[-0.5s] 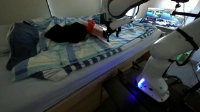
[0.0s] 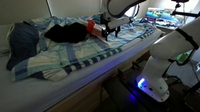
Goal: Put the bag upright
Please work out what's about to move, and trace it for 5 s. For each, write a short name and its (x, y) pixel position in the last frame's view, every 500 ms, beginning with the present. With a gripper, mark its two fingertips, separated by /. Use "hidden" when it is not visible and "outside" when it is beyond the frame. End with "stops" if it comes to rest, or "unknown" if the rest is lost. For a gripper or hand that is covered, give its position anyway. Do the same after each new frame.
gripper: (116, 37)/(107, 41) (112, 38)/(102, 40) (111, 38)/(101, 39) (110, 32)/(101, 31) (109, 28)/(100, 27) (108, 29)/(99, 27) (106, 27)/(98, 26) (107, 27)/(99, 27) (107, 28)/(100, 28) (104, 28)/(97, 28) (102, 26)/(95, 27)

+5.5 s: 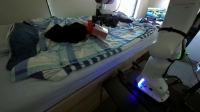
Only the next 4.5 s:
red and white gift bag: (97, 30) (97, 30) (97, 30) (99, 27) (102, 25) (105, 25) (106, 25) stops
gripper: (101, 26)/(95, 26) (99, 28)/(96, 28) (97, 26)/(97, 26) (99, 22)/(99, 22) (107, 22)/(107, 22) (110, 25)/(110, 25) (112, 25)/(112, 25) (113, 28)/(113, 28) (113, 29)/(113, 29) (115, 27)/(113, 27)

